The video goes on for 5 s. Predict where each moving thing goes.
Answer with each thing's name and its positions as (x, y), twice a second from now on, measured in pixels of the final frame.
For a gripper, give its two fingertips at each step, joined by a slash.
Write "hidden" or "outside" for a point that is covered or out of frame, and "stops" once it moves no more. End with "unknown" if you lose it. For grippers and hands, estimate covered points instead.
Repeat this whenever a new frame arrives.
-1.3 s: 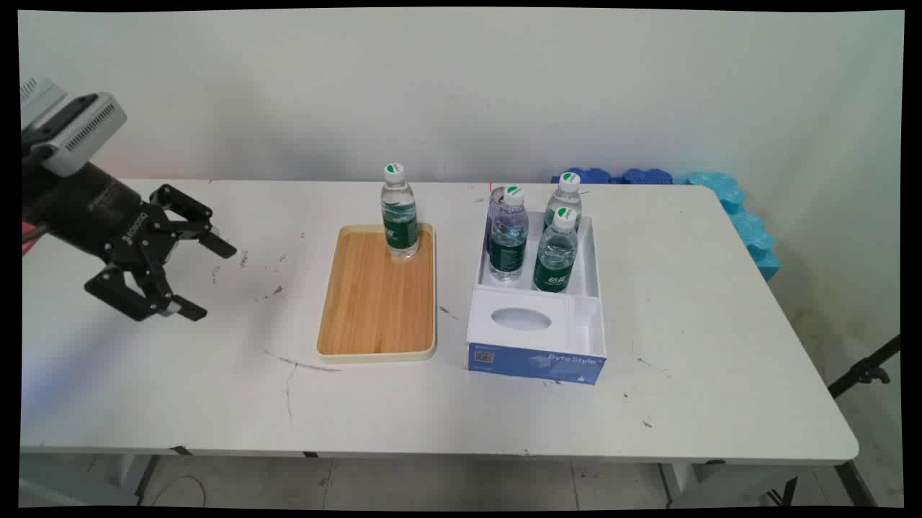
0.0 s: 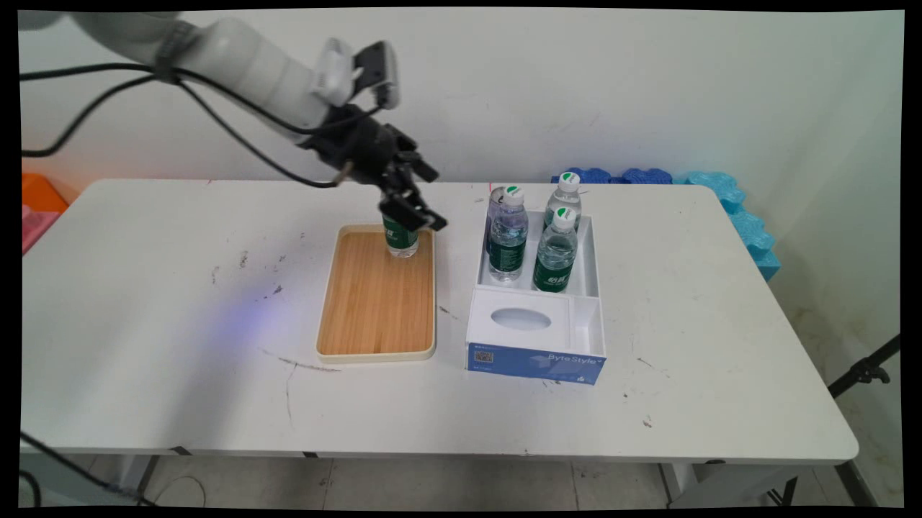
clear water bottle with green label: (507, 237) (507, 237) (508, 238) (509, 239) (511, 240) (512, 240) (509, 220) (480, 194) (424, 183) (369, 183) (337, 188)
black two-finger gripper: (444, 224)/(435, 177) (483, 224)/(474, 178) (501, 229)/(493, 186) (510, 235)/(503, 196) (519, 240)/(513, 208) (523, 240)/(518, 213) (521, 217)/(515, 190) (492, 190)/(486, 163) (433, 178)/(428, 151) (375, 178)/(371, 151) (344, 183)/(342, 157)

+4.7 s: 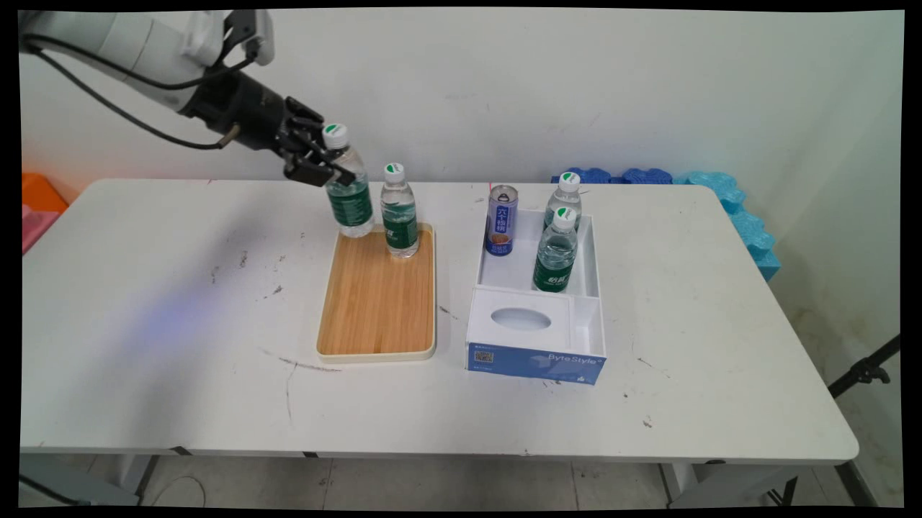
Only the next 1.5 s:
clear water bottle with green label: (347, 184) (330, 192) (333, 203) (339, 211)
black two-finger gripper: (353, 178)/(350, 152) (337, 186)/(336, 160) (339, 196)/(337, 171) (343, 204)/(342, 180)

